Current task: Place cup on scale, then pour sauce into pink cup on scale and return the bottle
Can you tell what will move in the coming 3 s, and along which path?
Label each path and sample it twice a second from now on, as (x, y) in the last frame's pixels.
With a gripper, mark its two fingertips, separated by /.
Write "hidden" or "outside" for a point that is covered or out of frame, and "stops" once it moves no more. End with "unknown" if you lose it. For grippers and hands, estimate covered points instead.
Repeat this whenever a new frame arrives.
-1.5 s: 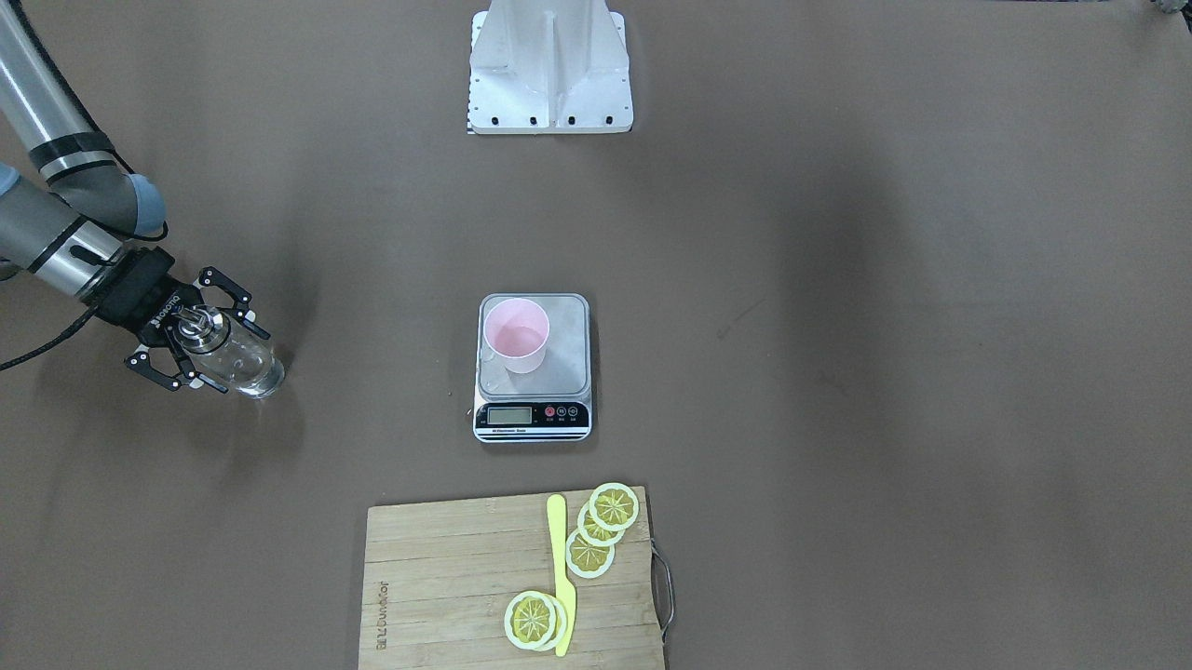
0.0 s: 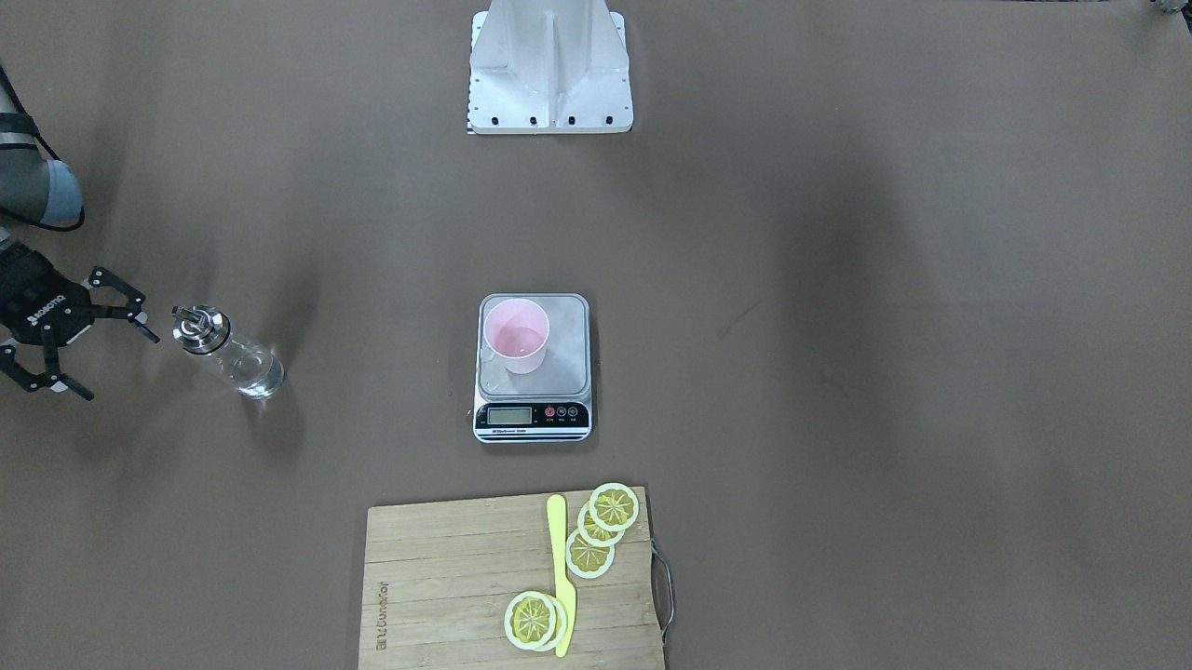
robot's right gripper: (158, 344)/(98, 395) (39, 373)/outside outside outside outside outside outside

